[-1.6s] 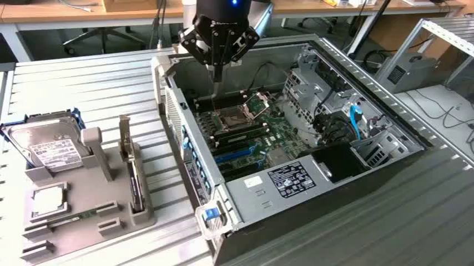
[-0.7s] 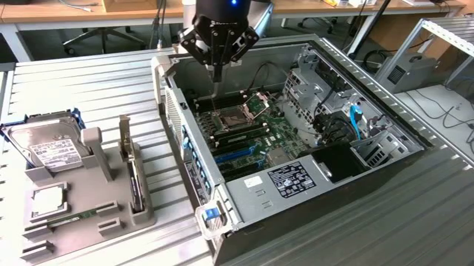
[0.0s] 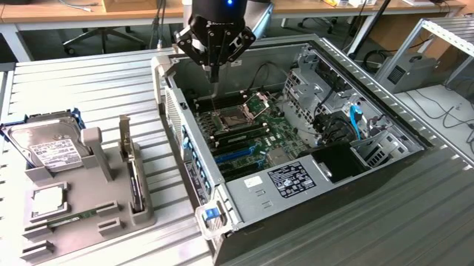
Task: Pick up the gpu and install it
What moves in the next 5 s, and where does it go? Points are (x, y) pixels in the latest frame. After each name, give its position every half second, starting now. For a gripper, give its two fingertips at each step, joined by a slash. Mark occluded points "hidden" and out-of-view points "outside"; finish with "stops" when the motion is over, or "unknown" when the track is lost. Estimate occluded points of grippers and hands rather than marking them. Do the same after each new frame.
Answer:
gripper: (213, 78)/(213, 79) (209, 79)/(209, 79) (203, 80)/(203, 80) (198, 81)/(198, 81) (193, 82)/(193, 82) (187, 83)/(187, 83) (181, 84)/(181, 84) (175, 85)/(175, 85) (168, 86)/(168, 86) (162, 87)/(161, 87) (154, 89)/(153, 89)

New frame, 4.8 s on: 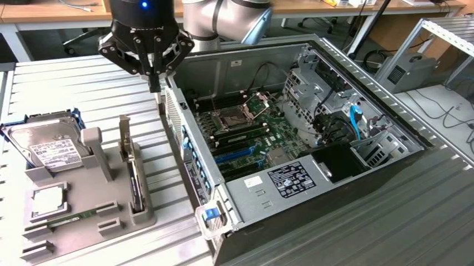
gripper: (157, 88)/(157, 88) (149, 89)/(149, 90) (142, 91)/(142, 91) (135, 92)/(134, 92) (127, 93)/(126, 93) (120, 94)/(119, 94) (111, 96)/(111, 96) (111, 96)/(110, 96) (111, 96)/(110, 96) (112, 100)/(111, 100) (113, 104)/(112, 104)

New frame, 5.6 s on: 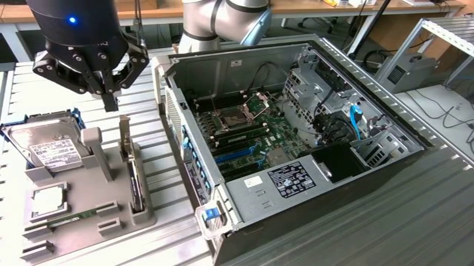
gripper: (113, 107)/(113, 107) (114, 109)/(113, 109) (114, 111)/(114, 111) (114, 112)/(114, 113) (115, 113)/(114, 113) (115, 116)/(115, 116) (116, 120)/(115, 120) (117, 123)/(116, 123) stops

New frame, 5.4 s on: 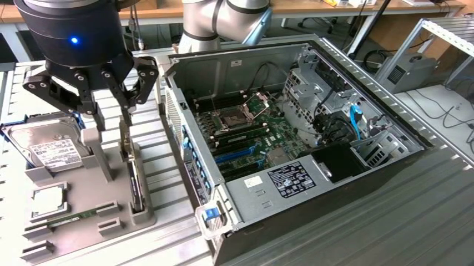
gripper: (125, 123)/(108, 126) (129, 122)/(104, 126) (129, 123)/(104, 127) (130, 126)/(106, 130) (131, 130)/(107, 135) (132, 132)/(108, 137) (132, 135)/(109, 139) (133, 136)/(110, 141) (134, 139)/(111, 143) (134, 142)/(112, 146) (135, 144)/(113, 148)

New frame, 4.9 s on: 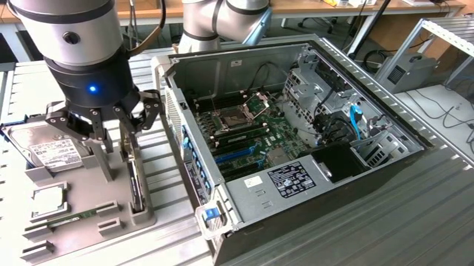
gripper: (135, 143)/(113, 148) (136, 147)/(114, 151) (137, 151)/(116, 155) (138, 154)/(117, 158) (139, 156)/(118, 161) (139, 158)/(119, 163) (139, 159)/(119, 163) (141, 158)/(117, 163) (142, 160)/(118, 166) (143, 164)/(119, 169) (143, 166)/(120, 171)

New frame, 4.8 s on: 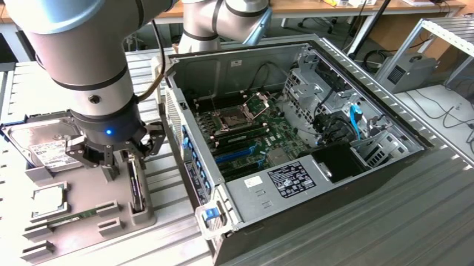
gripper: (143, 165)/(120, 170) (143, 166)/(120, 171) (144, 168)/(120, 174) (145, 171)/(121, 176) (145, 173)/(122, 178) stops

